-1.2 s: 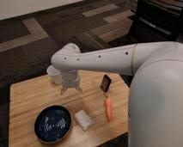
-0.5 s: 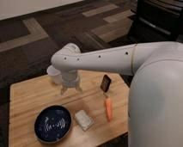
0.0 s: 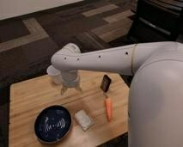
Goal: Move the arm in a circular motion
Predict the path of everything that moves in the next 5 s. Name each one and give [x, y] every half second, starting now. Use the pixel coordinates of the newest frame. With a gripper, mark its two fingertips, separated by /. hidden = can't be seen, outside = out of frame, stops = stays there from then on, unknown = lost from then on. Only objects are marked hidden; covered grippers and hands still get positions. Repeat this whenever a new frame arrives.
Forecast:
robot's right gripper: [64, 96]/[82, 94] [64, 96]/[82, 94] [64, 96]/[82, 94] [64, 96]/[82, 94] [64, 96]/[82, 94] [63, 97]/[81, 94] [45, 103]/[63, 94] [26, 101]/[41, 87] [34, 81]/[45, 69] [57, 66]/[69, 57] [86, 64]/[100, 58]

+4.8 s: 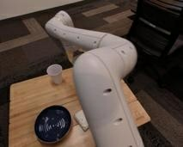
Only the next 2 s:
robot's right gripper: [75, 63]/[88, 55] [97, 73]/[114, 68] [69, 101]/[88, 92] [24, 124]/[44, 105] [10, 116]/[26, 96]

